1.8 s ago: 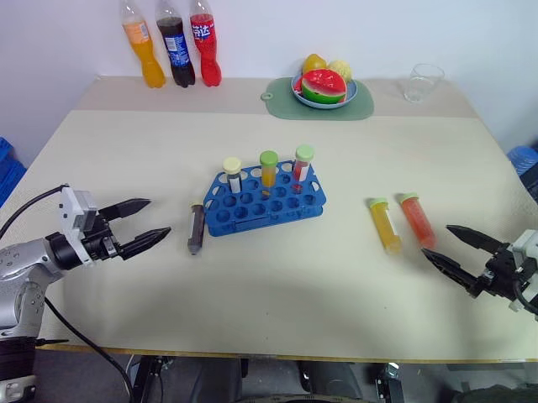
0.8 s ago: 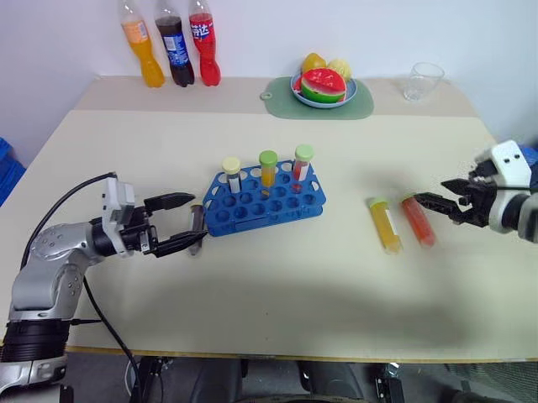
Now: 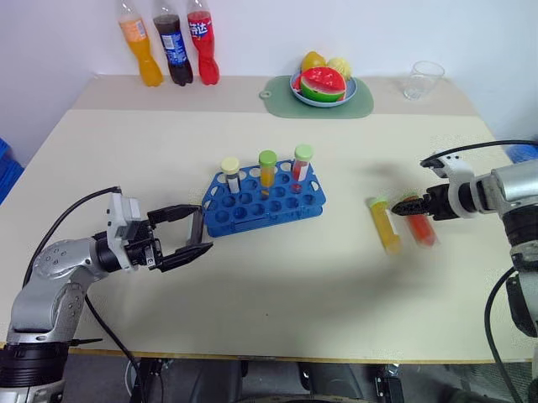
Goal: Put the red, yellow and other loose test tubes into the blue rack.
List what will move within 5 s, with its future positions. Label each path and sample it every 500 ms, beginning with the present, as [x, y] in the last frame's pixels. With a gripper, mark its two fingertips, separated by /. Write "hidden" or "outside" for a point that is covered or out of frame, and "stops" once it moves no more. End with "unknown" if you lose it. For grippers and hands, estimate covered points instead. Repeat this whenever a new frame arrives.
red test tube with green cap: [418, 221] [418, 181] [371, 174] [324, 176] [312, 175] [307, 188] [322, 189] [335, 186] stops
yellow test tube with pale green cap: [385, 226] [384, 225] [383, 225] hidden [385, 225] [387, 225] [404, 227] [428, 230] [440, 230] stops
blue test tube rack: [264, 199] [262, 199] [261, 199] [262, 199] [262, 199] [259, 199] [269, 206] [281, 212] stops
labelled dark test tube with cream cap: [232, 177] [231, 177] [230, 177] [231, 177] [231, 177] [228, 178] [239, 189] [253, 199] [256, 203] [256, 203] [252, 199]
orange test tube with bright green cap: [267, 172] [266, 172] [265, 172] [266, 172] [266, 172] [263, 174] [272, 178] [283, 183] stops
labelled red test tube with green cap: [300, 166] [299, 166] [298, 165] [299, 165] [299, 165] [297, 168] [303, 168] [311, 167] stops
left gripper: [202, 207]/[214, 243] [198, 206]/[214, 242] [199, 201]/[216, 235] [201, 197]/[220, 230] [202, 198]/[222, 230] [204, 199]/[223, 231] [210, 202]/[228, 236] [217, 206]/[233, 241] [218, 208]/[234, 242] [209, 201]/[226, 234] [203, 204]/[221, 237]
right gripper: [397, 208]/[391, 210] [410, 164]/[400, 170] [375, 158]/[358, 164] [335, 159]/[313, 166] [322, 157]/[300, 164] [311, 161]/[288, 176] [342, 154]/[315, 180] [382, 162]/[354, 189] [375, 205]/[354, 231] [329, 224]/[318, 259] [301, 231]/[296, 267]

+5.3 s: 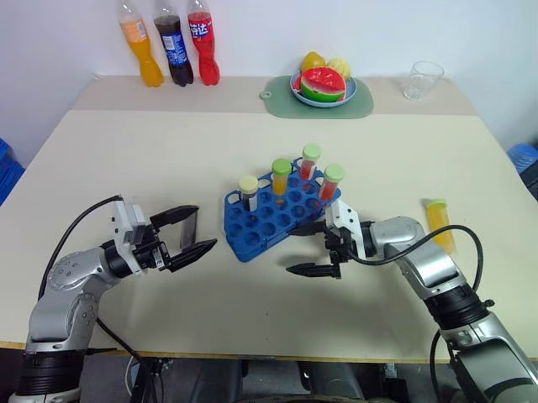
red test tube with green cap: [330, 186] [326, 186] [326, 186] [325, 185] [323, 185] [323, 185] [323, 185] [324, 185] [322, 185] stops
yellow test tube with pale green cap: [440, 227] [444, 228] [443, 228] [442, 227] [433, 226] [431, 225] [375, 208] [318, 191] [287, 185] [284, 191] [285, 197]
blue test tube rack: [277, 209] [276, 204] [275, 204] [273, 203] [272, 203] [272, 203] [272, 203] [272, 203] [271, 203] stops
labelled dark test tube with cream cap: [249, 196] [245, 186] [245, 186] [243, 186] [242, 186] [241, 186] [242, 186] [242, 186] [240, 186] stops
left gripper: [199, 207]/[218, 240] [201, 207]/[219, 240] [210, 212]/[224, 247] [222, 217]/[231, 257] [231, 226]/[234, 269] [234, 240]/[233, 286] [223, 230]/[227, 272] [212, 220]/[221, 258] [208, 216]/[220, 250] [204, 211]/[218, 244] [200, 206]/[217, 238]
right gripper: [287, 233]/[285, 269] [288, 226]/[287, 264] [342, 229]/[341, 254] [389, 218]/[385, 228] [414, 215]/[409, 216] [418, 218]/[413, 219] [371, 195]/[358, 202] [324, 172]/[303, 185] [293, 169]/[272, 177] [290, 169]/[266, 186] [289, 169]/[262, 195]

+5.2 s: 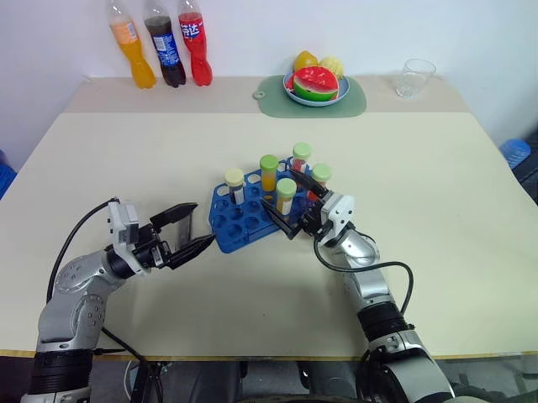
red test tube with green cap: [318, 185] [317, 186] [319, 186] [325, 186] stops
yellow test tube with pale green cap: [285, 200] [285, 200] [287, 200] [293, 200] stops
dark test tube with cream cap: [184, 231] [184, 231] [186, 230] [191, 228] [187, 224] [184, 220] [214, 188] [254, 189] [268, 203] [265, 207] [262, 211]
blue test tube rack: [266, 205] [266, 205] [268, 204] [274, 204] stops
labelled dark test tube with cream cap: [236, 188] [236, 188] [238, 187] [244, 186] stops
orange test tube with bright green cap: [269, 176] [269, 176] [271, 175] [277, 175] stops
labelled red test tube with green cap: [299, 164] [299, 164] [302, 164] [308, 164] stops
left gripper: [198, 204]/[216, 235] [157, 161]/[186, 163] [185, 193]/[189, 196] [197, 203]/[200, 209] [193, 203]/[196, 204] [189, 202]/[192, 199] [213, 165]/[227, 171] [251, 167]/[269, 182] [265, 184]/[284, 199] [255, 188]/[275, 203] [234, 190]/[257, 212]
right gripper: [288, 169]/[260, 199] [321, 210]/[306, 247] [338, 196]/[327, 238] [335, 199]/[324, 242] [333, 204]/[325, 249] [330, 208]/[325, 256] [338, 207]/[331, 254] [357, 210]/[347, 256] [369, 208]/[358, 255] [373, 205]/[359, 250] [380, 211]/[362, 251]

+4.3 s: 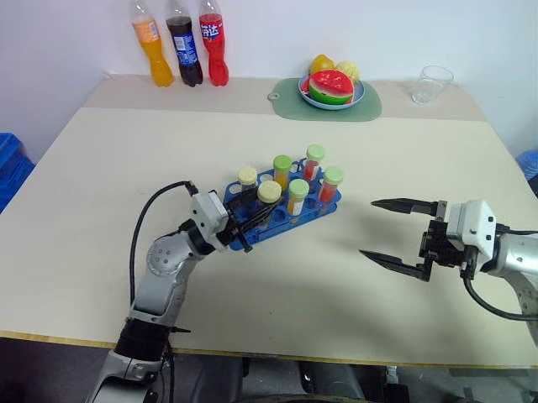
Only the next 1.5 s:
dark test tube with cream cap: [266, 206] [263, 209] [260, 213] [260, 215]
left gripper: [263, 186]/[282, 200] [242, 189]/[264, 208] [221, 192]/[246, 217] [198, 203]/[224, 229]
right gripper: [370, 202]/[358, 250] [377, 209]/[361, 251] [385, 215]/[364, 251] [399, 220]/[372, 249]

